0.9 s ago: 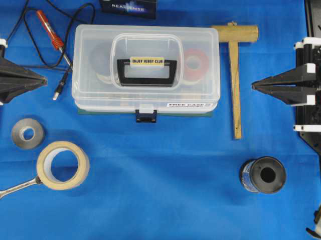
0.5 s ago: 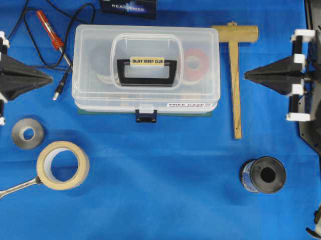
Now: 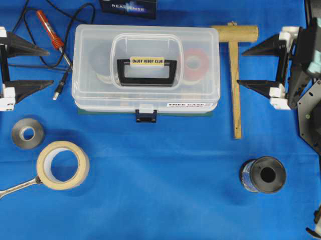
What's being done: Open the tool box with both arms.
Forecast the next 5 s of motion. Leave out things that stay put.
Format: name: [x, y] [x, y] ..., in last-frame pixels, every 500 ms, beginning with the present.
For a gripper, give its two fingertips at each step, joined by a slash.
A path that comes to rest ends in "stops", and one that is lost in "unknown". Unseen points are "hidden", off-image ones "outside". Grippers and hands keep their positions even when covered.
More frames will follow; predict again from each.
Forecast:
clear plastic tool box lid: [146, 64] [146, 64] [146, 63] [146, 63] [146, 60] [146, 52] [146, 42] [146, 27] [147, 14] [148, 7] [148, 4]
robot's left gripper: [48, 51]/[54, 86] [57, 50]/[66, 84] [65, 50]/[74, 83] [66, 48]/[75, 82] [63, 40]/[73, 75] [59, 26]/[72, 62] [55, 10]/[71, 45] outside/[70, 24] outside/[74, 10] outside outside
robot's right gripper: [238, 85]/[246, 50] [231, 85]/[240, 53] [216, 81]/[226, 49] [215, 81]/[225, 48] [219, 74]/[229, 41] [221, 64]/[232, 30] [222, 47]/[237, 14] [222, 30]/outside [221, 15]/outside [222, 3]/outside outside

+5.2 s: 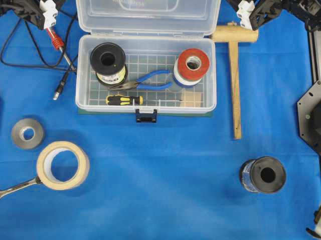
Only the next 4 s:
robot's left gripper: outside outside outside outside/[62, 15] [56, 47]/[62, 86] [56, 73]/[54, 113] [40, 79]/[37, 118] stops
robot's right gripper: outside outside outside [236, 20]/outside [229, 95]/[235, 59] [233, 118]/[233, 82] [260, 119]/[260, 82] stops

